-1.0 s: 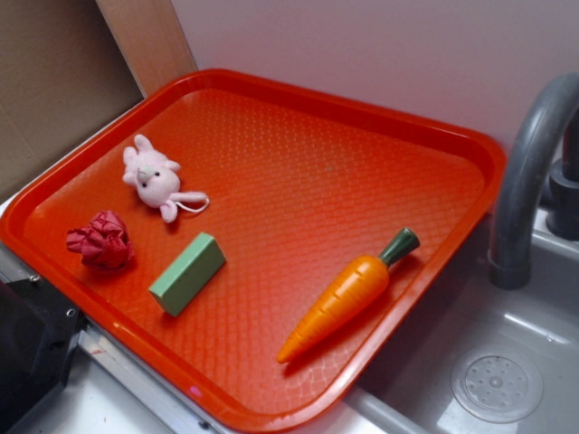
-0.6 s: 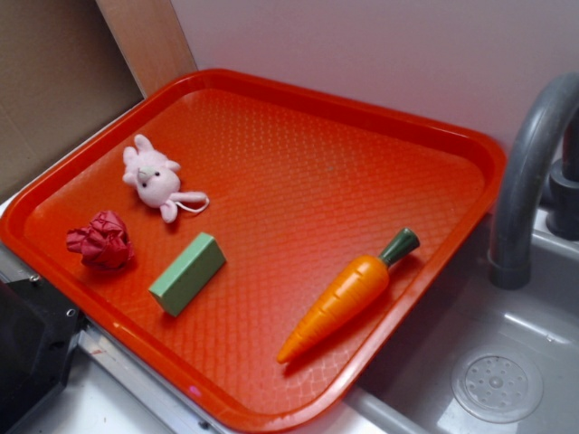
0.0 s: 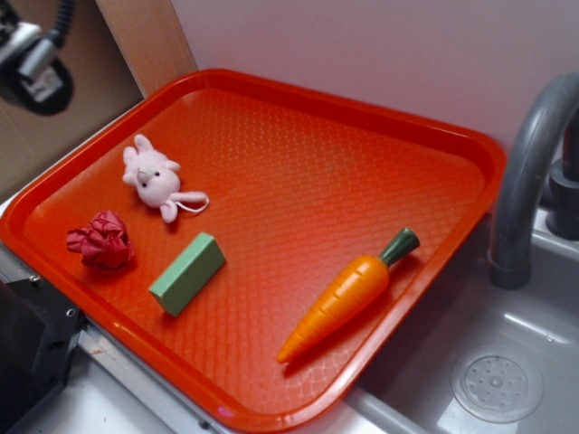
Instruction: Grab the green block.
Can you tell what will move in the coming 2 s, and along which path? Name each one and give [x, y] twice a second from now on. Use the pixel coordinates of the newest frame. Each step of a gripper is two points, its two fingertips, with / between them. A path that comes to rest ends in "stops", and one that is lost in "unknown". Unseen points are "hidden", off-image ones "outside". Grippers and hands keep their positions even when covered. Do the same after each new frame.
green block: [187, 274] [187, 274] [187, 274] [188, 274] [185, 245]
robot's right gripper: outside/[47, 84] [108, 140]/[167, 161] [176, 216]/[230, 245] [189, 253]/[237, 288] [202, 246]/[230, 267]

